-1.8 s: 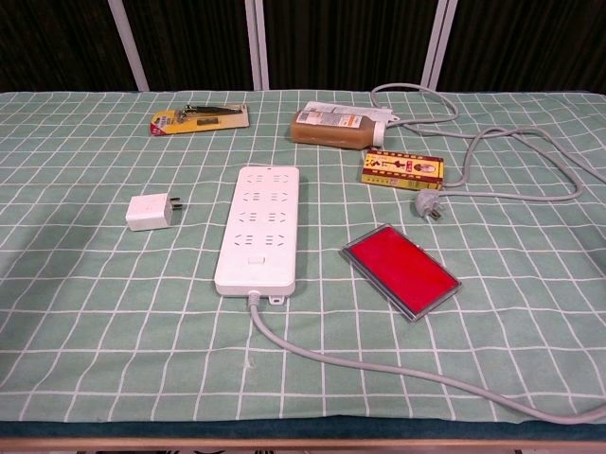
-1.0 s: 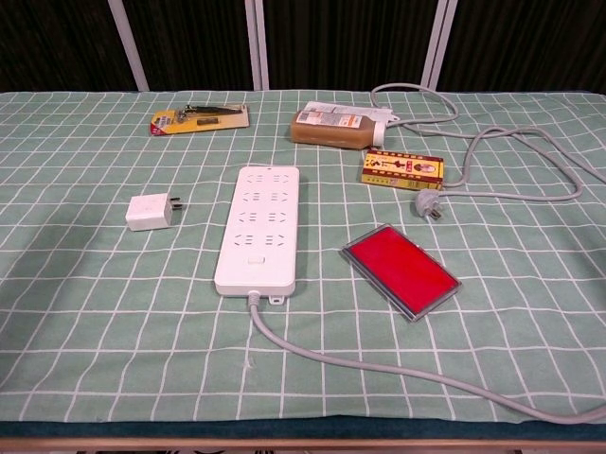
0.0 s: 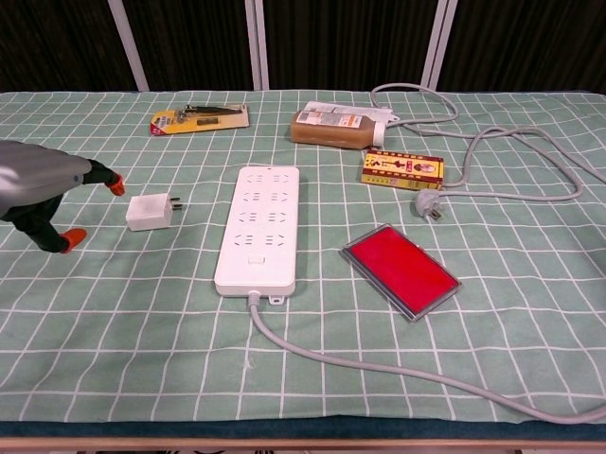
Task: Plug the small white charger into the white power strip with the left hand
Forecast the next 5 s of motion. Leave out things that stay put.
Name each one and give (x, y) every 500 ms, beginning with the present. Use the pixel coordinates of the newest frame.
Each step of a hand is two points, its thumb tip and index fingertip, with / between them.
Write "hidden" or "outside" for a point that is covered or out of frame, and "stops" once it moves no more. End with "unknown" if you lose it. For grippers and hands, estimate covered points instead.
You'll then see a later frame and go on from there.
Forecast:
small white charger: (151, 212) (151, 212) (151, 212) (151, 212) (142, 223) (139, 222) (139, 222) (139, 222) (139, 222) (148, 220) (171, 219)
left robot hand: (83, 233)/(120, 193) (103, 240)/(139, 191) (116, 247)/(149, 201) (116, 255)/(148, 213) (106, 279)/(141, 238) (84, 271)/(118, 234) (59, 255)/(93, 222) (46, 244)/(80, 214) (73, 246)/(104, 215) (91, 241)/(124, 210) (113, 230)/(146, 197)

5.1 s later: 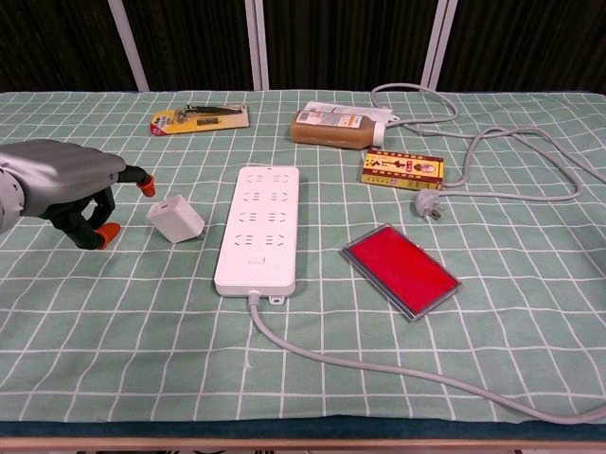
small white charger: (176, 219) (176, 219) (176, 219) (176, 219) (176, 219) (175, 219) (168, 189) (177, 157) (216, 143) (240, 159) (248, 170)
left robot hand: (117, 227)/(151, 195) (112, 236)/(148, 171) (123, 228)/(156, 179) (152, 230)/(176, 195) (168, 233)/(187, 202) (169, 226)/(184, 200) (162, 195)/(176, 169) (171, 161)/(187, 137) (211, 146)/(231, 124) (235, 163)/(255, 139) (243, 173)/(263, 150)

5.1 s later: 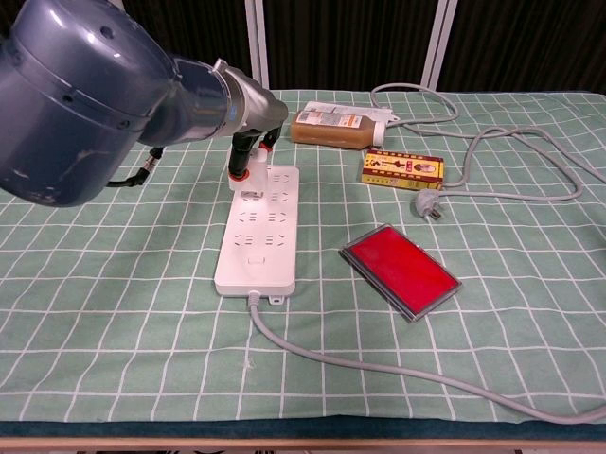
small white charger: (249, 171) (251, 173) (246, 175) (245, 179) (244, 180) (253, 182) stops
left robot hand: (244, 175)/(264, 151) (245, 177)/(266, 154) (240, 179)/(262, 156) (241, 184)/(262, 161) (240, 188)/(264, 166) (245, 190)/(273, 169) (244, 192)/(275, 172) (235, 188)/(286, 155) (237, 172)/(287, 132) (274, 153)/(270, 129) (296, 142)/(273, 119)

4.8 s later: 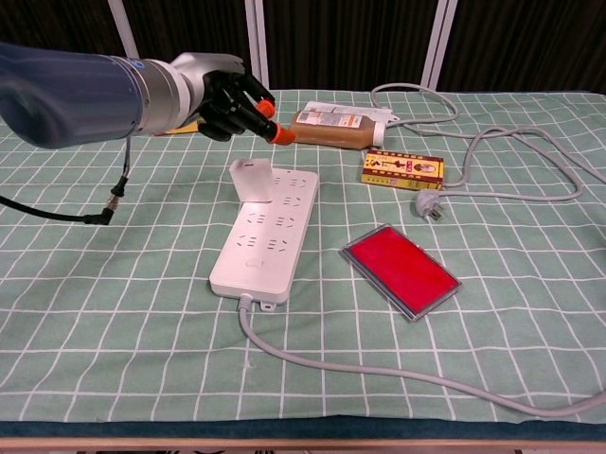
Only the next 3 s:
left robot hand: (293, 138)/(270, 114) (301, 148)/(277, 126) (313, 157)/(289, 137) (322, 165)/(298, 144) (303, 139)/(291, 115) (275, 99)/(278, 72) outside

